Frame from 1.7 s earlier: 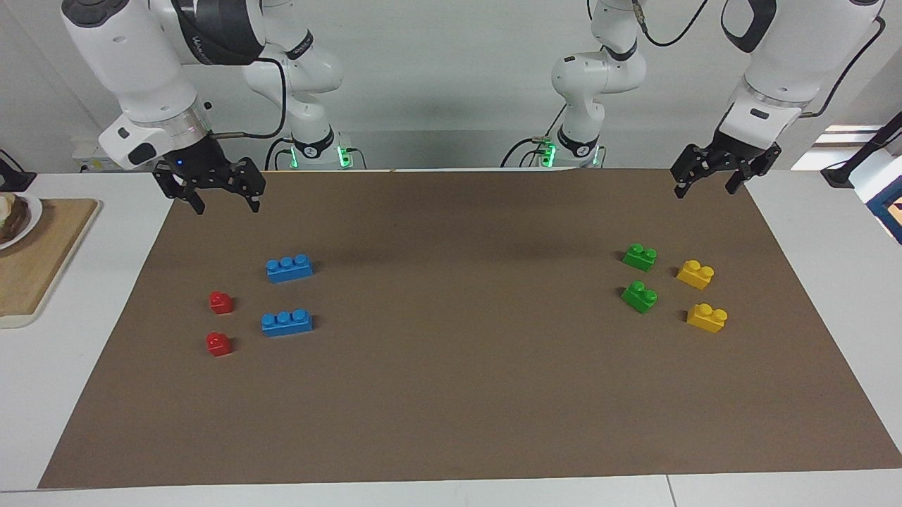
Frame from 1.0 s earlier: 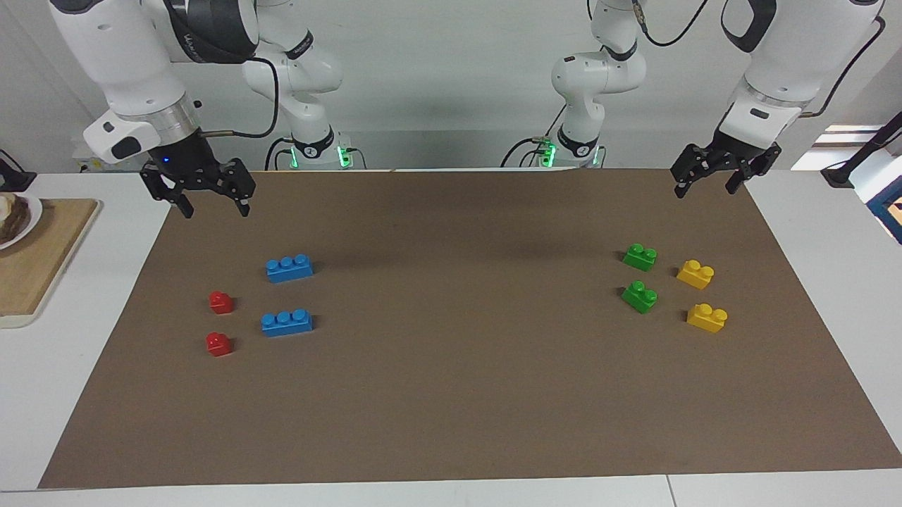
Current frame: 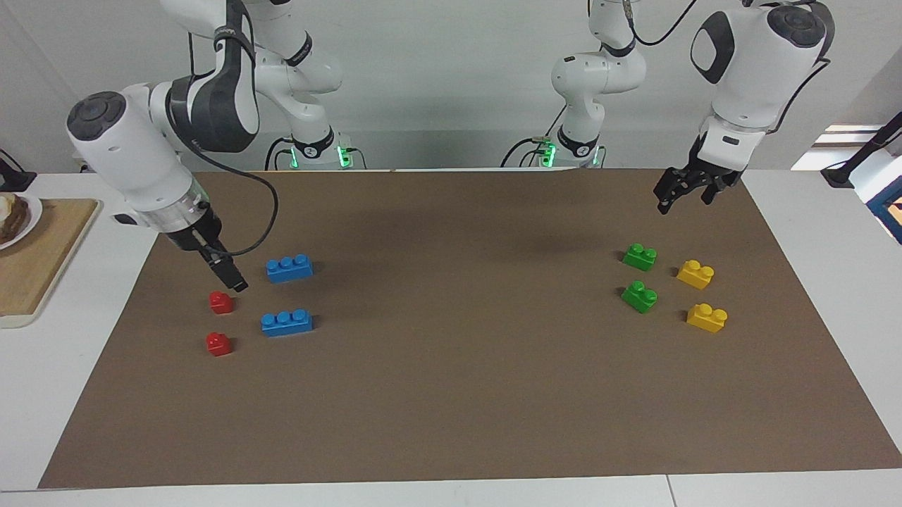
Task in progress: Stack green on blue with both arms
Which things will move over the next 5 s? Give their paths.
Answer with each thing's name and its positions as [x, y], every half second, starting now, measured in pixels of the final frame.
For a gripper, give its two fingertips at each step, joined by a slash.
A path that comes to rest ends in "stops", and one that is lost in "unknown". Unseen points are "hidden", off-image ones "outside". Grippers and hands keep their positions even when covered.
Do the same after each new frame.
green brick: [640, 296] [640, 296] [640, 296] [640, 296] [640, 296] [640, 296] [640, 296] [639, 296] [635, 297] [627, 293] [619, 289]
robot's left gripper: [666, 210]/[705, 200] [658, 235]/[682, 215] [659, 275]/[674, 251] [654, 297]/[668, 273] [649, 311]/[660, 286] [642, 317]/[652, 291] [641, 316]/[650, 295] [641, 317]/[649, 295] [644, 314]/[648, 305] [641, 316]/[645, 306] [634, 307]/[636, 295]
robot's right gripper: [224, 259]/[243, 288] [244, 283]/[245, 320] [247, 300]/[242, 339] [257, 307]/[255, 344] [264, 310]/[264, 347] [272, 315]/[272, 351] [275, 317]/[275, 353] [275, 319]/[275, 354] [271, 318]/[272, 352] [270, 318]/[271, 352] [273, 327]/[274, 346]

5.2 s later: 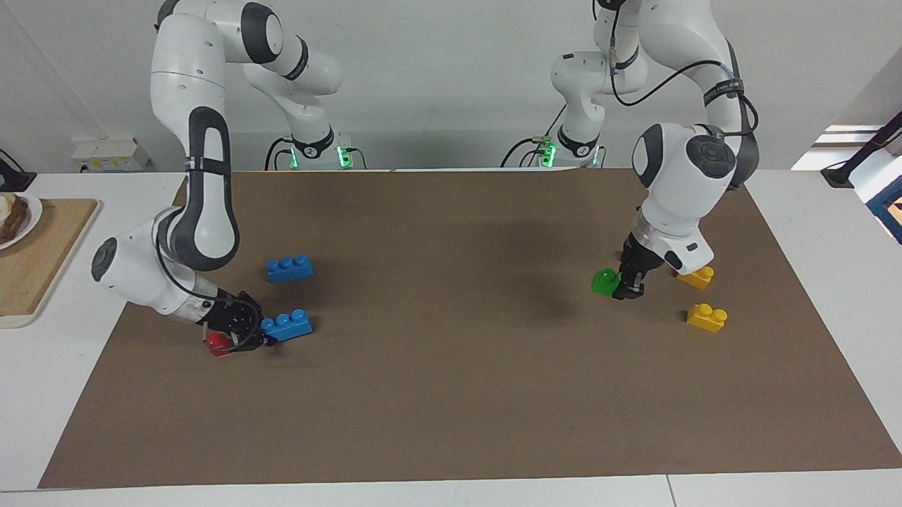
long blue brick: [287, 325] [349, 318] [436, 310] [473, 305] stops
green brick: [607, 283] [590, 272] [570, 262] [534, 253] [510, 251] [487, 262] [483, 272] [479, 284] [479, 286] [480, 289] [481, 296]
robot's left gripper: [621, 298]/[621, 285] [604, 283]/[601, 270] [587, 275]/[584, 262] [549, 265]/[546, 252] [519, 263]/[515, 250] [501, 274]/[498, 263] [496, 290]/[494, 279] [492, 296]/[490, 284] [494, 297]/[492, 286] [496, 302]/[495, 291] [495, 310]/[494, 299]
robot's right gripper: [274, 331]/[275, 343] [313, 328]/[313, 342] [431, 308]/[431, 322] [459, 303]/[458, 317] stops

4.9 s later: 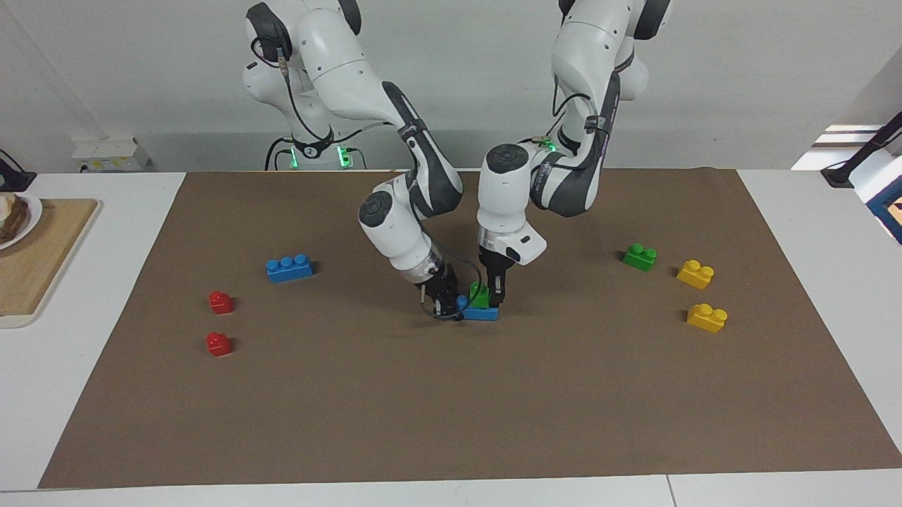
robot's left gripper: [495, 308]/[494, 298] [495, 311]/[493, 299] [514, 311]/[512, 280] [566, 289]/[562, 257] [632, 292]/[638, 260] [664, 279]/[694, 258] [672, 250]/[711, 235] [669, 224]/[710, 213] [671, 210]/[716, 205] [671, 206]/[717, 202] [667, 207]/[708, 200]
robot's right gripper: [463, 307]/[462, 319] [462, 307]/[461, 319] [462, 307]/[461, 319] [460, 303]/[458, 325] [436, 301]/[434, 334] [374, 297]/[381, 330] [302, 279]/[329, 298] [250, 237]/[292, 243] [200, 224]/[250, 219] [203, 221]/[253, 217] [198, 208]/[248, 203]

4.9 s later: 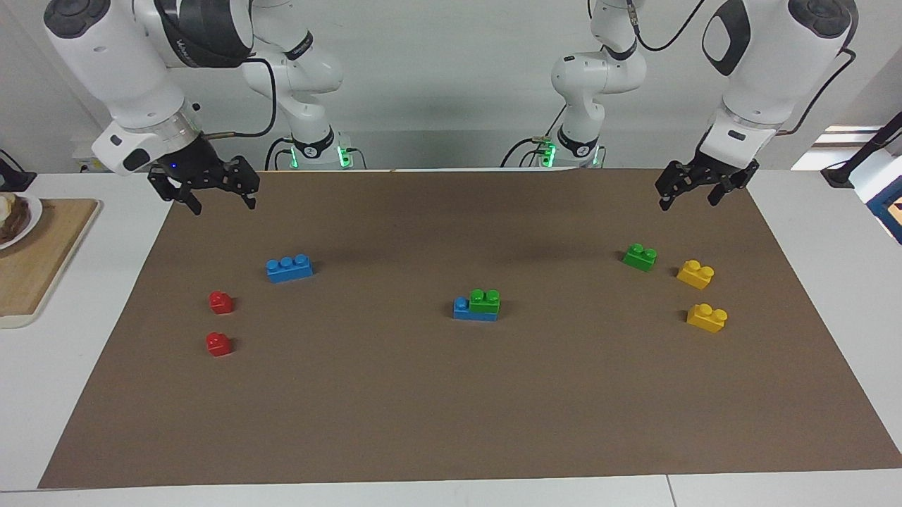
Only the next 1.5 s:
robot's right gripper: [198, 208]/[249, 203] [190, 207]/[240, 203] [184, 207]/[234, 204] [176, 207]/[228, 206]

